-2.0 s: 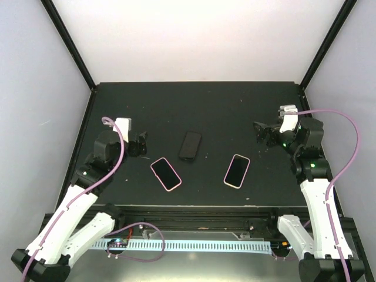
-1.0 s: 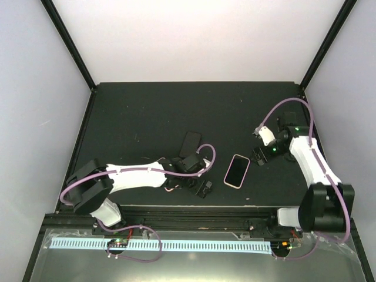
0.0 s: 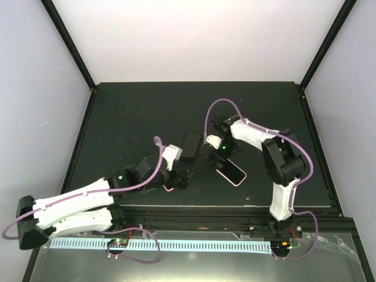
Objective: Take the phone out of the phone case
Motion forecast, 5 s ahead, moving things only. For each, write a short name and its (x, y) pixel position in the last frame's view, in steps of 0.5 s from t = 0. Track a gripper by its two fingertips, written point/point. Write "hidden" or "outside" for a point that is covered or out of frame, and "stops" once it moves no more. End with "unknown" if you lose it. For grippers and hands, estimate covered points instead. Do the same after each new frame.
silver-edged phone: (230, 171) (229, 170) (228, 170) (226, 167) (215, 152) (213, 150) (212, 148) (195, 154) (205, 163) stops
pale pink phone case: (230, 171) (229, 170) (228, 170) (226, 167) (215, 152) (213, 150) (212, 148) (195, 154) (205, 163) stops
left gripper: (196, 171)/(191, 179) (184, 169)/(180, 178) (189, 165)/(185, 174) (195, 159)/(191, 169) (202, 151)/(201, 159) (211, 147)/(209, 155) (206, 147)/(205, 153) (190, 153)/(188, 158) (199, 161)/(196, 165) (200, 161)/(197, 165) (203, 156)/(200, 161)
right gripper: (208, 156)/(216, 168) (220, 166)/(231, 177) (222, 174)/(234, 183) (223, 172)/(232, 182) (217, 161)/(223, 171) (216, 160)/(222, 170) (216, 159)/(220, 164) (207, 161)/(211, 165) (210, 170)/(214, 173) stops

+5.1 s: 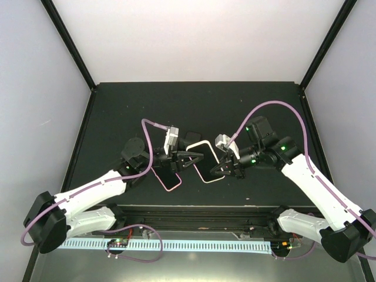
silver-edged phone: (205, 162) (203, 160) (201, 159) (199, 158) (197, 157) (198, 156) (197, 154) (196, 149) (200, 144) (209, 139) (221, 135)
pale pink phone case: (205, 162) (203, 160) (201, 159) (199, 158) (197, 157) (198, 156) (197, 154) (196, 149) (200, 144) (209, 139) (221, 135)
left gripper: (204, 155)/(201, 159) (202, 155)/(200, 159) (201, 155)/(199, 158) (200, 155)/(197, 158) (199, 154)/(197, 157) (199, 152)/(197, 155) (198, 150)/(196, 153) (197, 145)/(195, 148) (201, 140)/(199, 143) (207, 133)/(205, 138) (198, 124)/(195, 132)
right gripper: (210, 171)/(214, 174) (211, 173)/(215, 175) (213, 174)/(217, 177) (214, 176)/(218, 179) (213, 175)/(216, 177) (212, 171)/(215, 174) (211, 167)/(213, 170) (211, 158)/(212, 164) (215, 151)/(216, 157) (221, 146)/(223, 153) (230, 145)/(231, 151)

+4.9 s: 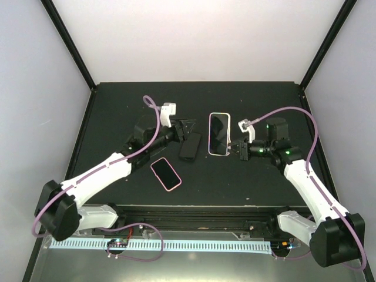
silver-edged phone: (219, 134) (234, 138) (234, 143) (234, 147) (233, 148) (229, 152) (222, 155) (221, 154) (221, 151) (220, 148) (220, 145)
pale pink phone case: (219, 134) (236, 139) (236, 144) (235, 147) (234, 148) (230, 152) (224, 155) (223, 154) (223, 151) (222, 148) (222, 145)
left gripper: (196, 120)/(194, 127) (208, 153)/(203, 159) (202, 156)/(209, 166) (192, 161)/(217, 176) (193, 162)/(220, 179) (206, 157)/(225, 168) (210, 154)/(227, 165) (213, 153)/(227, 161) (215, 152)/(226, 157) (215, 149)/(223, 153) (216, 147)/(222, 150)
right gripper: (228, 144)/(229, 151) (240, 149)/(241, 154) (240, 152)/(241, 158) (240, 155)/(240, 160) (239, 155)/(240, 161) (234, 157)/(235, 162) (229, 156)/(231, 161) (228, 155)/(230, 160) (227, 153)/(229, 158) (226, 151)/(227, 156) (225, 149)/(227, 154)

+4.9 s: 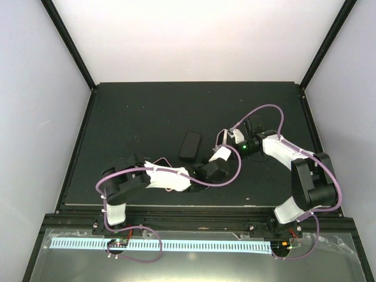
silver-edged phone: (220, 146) (219, 141) (197, 140) (199, 146) (201, 150) (203, 148) (212, 149) (210, 133) (212, 128) (213, 131) (213, 132)
pale pink phone case: (222, 146) (223, 141) (236, 136) (251, 132) (264, 128) stops
left gripper: (216, 147)/(222, 150) (216, 146)/(220, 148) (193, 145)/(197, 147) (195, 150)/(198, 152) (196, 155)/(200, 156) (198, 152)/(201, 155) (209, 150)/(211, 153) (208, 137)/(210, 141) (210, 134)/(211, 138) (210, 137)/(213, 142) (198, 137)/(205, 145)
right gripper: (226, 149)/(227, 154) (223, 148)/(226, 153) (240, 143)/(241, 150) (255, 138)/(257, 142) (269, 133)/(271, 136) (269, 132)/(271, 136) (256, 144)/(261, 156) (256, 138)/(261, 155) (259, 137)/(263, 152) stops

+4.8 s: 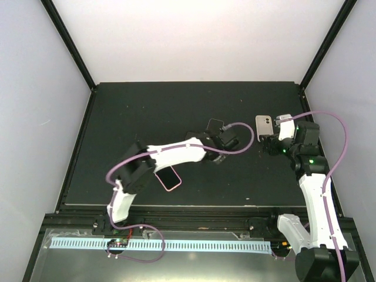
phone in black case: (190, 146) (190, 146) (189, 146) (189, 146) (189, 145) (188, 144) (192, 146) (198, 147) (203, 141) (203, 136) (205, 130)
left gripper: (203, 135)/(206, 144) (190, 140)/(202, 146) (183, 141)/(200, 146) (183, 140)/(198, 145) (183, 139)/(198, 144) (182, 138)/(197, 143) (191, 140)/(198, 144) (204, 141)/(201, 146) (207, 136)/(205, 142) (203, 132)/(201, 138) (199, 132)/(196, 139)
right gripper: (259, 136)/(263, 152) (258, 137)/(262, 153) (256, 138)/(261, 154) (256, 138)/(260, 155) (256, 138)/(260, 155) (256, 138)/(260, 155) (254, 139)/(260, 155) (244, 141)/(251, 155) (220, 143)/(229, 153) (215, 142)/(221, 150) (212, 142)/(215, 146)

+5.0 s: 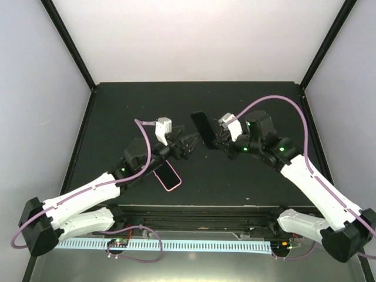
phone in black case: (206, 130) (207, 145) (208, 158) (209, 161) (210, 167) (210, 170) (214, 168) stops
left gripper: (199, 135)/(196, 142) (202, 148)/(199, 153) (206, 159)/(202, 163) (207, 159)/(204, 163) (207, 164)/(204, 168) (208, 167)/(206, 171) (211, 165)/(209, 169) (213, 165)/(211, 168) (213, 166)/(211, 169) (214, 165)/(211, 168) (214, 163)/(212, 167)
right gripper: (213, 142)/(216, 146) (216, 156)/(219, 160) (218, 169)/(222, 172) (218, 171)/(222, 175) (225, 177)/(226, 184) (225, 179)/(226, 186) (227, 178)/(225, 187) (230, 180)/(228, 193) (230, 177)/(231, 198) (229, 177)/(229, 195) (230, 180)/(228, 191)

